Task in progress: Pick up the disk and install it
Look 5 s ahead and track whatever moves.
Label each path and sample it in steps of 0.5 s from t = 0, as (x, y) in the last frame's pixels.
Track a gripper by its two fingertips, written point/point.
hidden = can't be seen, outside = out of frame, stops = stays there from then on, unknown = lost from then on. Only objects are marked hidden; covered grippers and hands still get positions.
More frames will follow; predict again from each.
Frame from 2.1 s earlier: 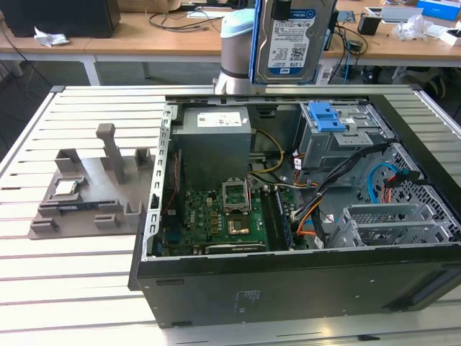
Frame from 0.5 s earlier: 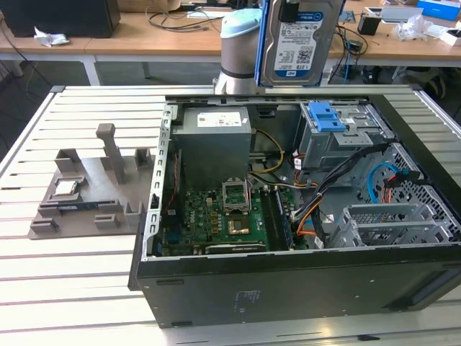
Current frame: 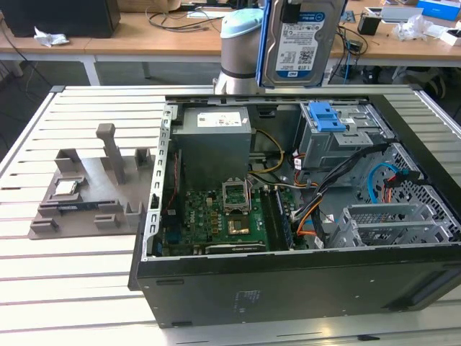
hard disk in blue caddy: (302, 40) (303, 41) (306, 42) (307, 43) (309, 44) (311, 45) (313, 47) (315, 48) (318, 51) (319, 52) (321, 54)
black two-finger gripper: (290, 22)/(288, 14) (291, 23)/(290, 14) (293, 24)/(292, 15) (296, 24)/(294, 16) (298, 25)/(295, 16) (299, 27)/(297, 18) (301, 29)/(299, 20) (303, 31)/(301, 22) (305, 34)/(303, 24) (308, 36)/(306, 26) (309, 38)/(307, 28)

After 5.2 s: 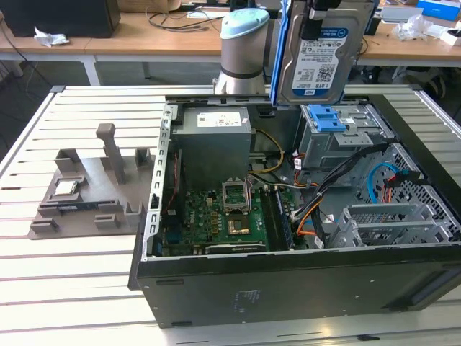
hard disk in blue caddy: (322, 54) (326, 58) (330, 62) (334, 66) (337, 68) (339, 71) (342, 73) (344, 75) (347, 78) (349, 80) (352, 82)
black two-finger gripper: (310, 39)/(308, 29) (314, 44)/(312, 33) (319, 49)/(316, 37) (323, 53)/(321, 42) (326, 56)/(323, 44) (328, 58)/(325, 47) (330, 61)/(327, 49) (333, 64)/(330, 52) (336, 67)/(332, 55) (338, 70)/(334, 57) (340, 72)/(336, 60)

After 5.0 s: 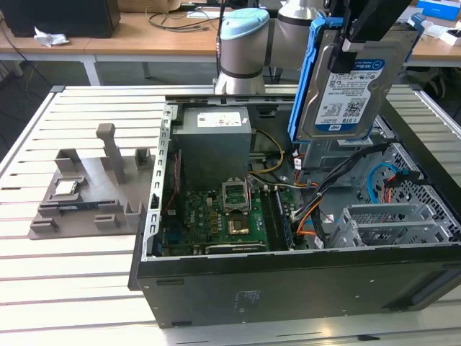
hard disk in blue caddy: (352, 82) (354, 84) (357, 87) (361, 92) (364, 96) (370, 102) (376, 108) (381, 113) (386, 119) (391, 125) (397, 129)
black two-finger gripper: (340, 72)/(336, 60) (342, 74)/(339, 62) (345, 78)/(341, 65) (349, 83)/(345, 70) (352, 88)/(348, 74) (357, 94)/(353, 80) (362, 101)/(358, 86) (367, 107)/(362, 92) (371, 113)/(367, 98) (376, 119)/(371, 104) (384, 124)/(379, 108)

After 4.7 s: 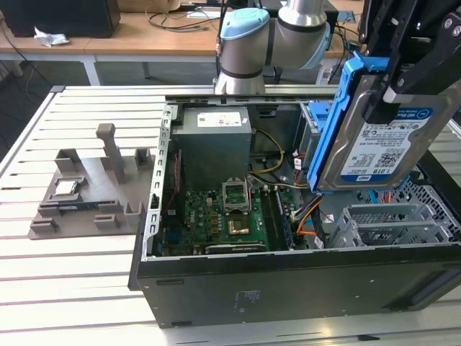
hard disk in blue caddy: (393, 127) (400, 130) (407, 132) (414, 135) (421, 138) (427, 143) (433, 150) (438, 151) stops
black two-finger gripper: (377, 122)/(372, 106) (388, 125)/(383, 109) (399, 128)/(393, 112) (410, 131)/(403, 115) (421, 134)/(414, 118) (428, 140)/(421, 124) (434, 147)/(427, 130) (439, 149)/(432, 132) stops

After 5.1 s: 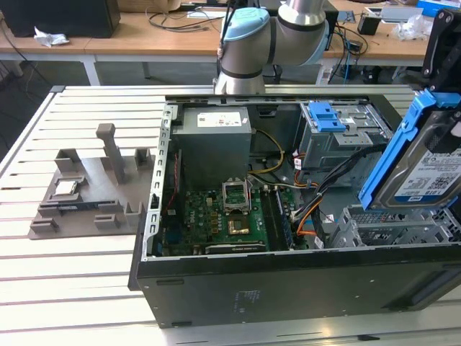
hard disk in blue caddy: (439, 154) (435, 161) (432, 165) (429, 167) (425, 169) (422, 173) (417, 179) (413, 187) (410, 190) (400, 202) (379, 229)
black two-finger gripper: (440, 152)/(432, 136) (435, 159)/(427, 143) (430, 164)/(423, 148) (426, 166)/(420, 150) (423, 168)/(416, 153) (419, 172)/(412, 157) (413, 179)/(407, 164) (408, 186)/(403, 172) (406, 190)/(400, 175) (405, 192)/(396, 174) (406, 192)/(390, 167)

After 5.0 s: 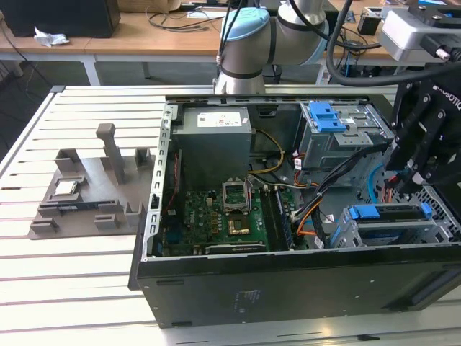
black two-finger gripper: (406, 192)/(390, 167) (400, 186)/(392, 174) (398, 182)/(394, 176) (401, 180)/(396, 174) (408, 177)/(404, 172) (413, 176)/(410, 171) (415, 177)/(411, 172) (417, 177)/(413, 172) (419, 180)/(412, 170) (421, 183)/(411, 167) (419, 180)/(409, 164)

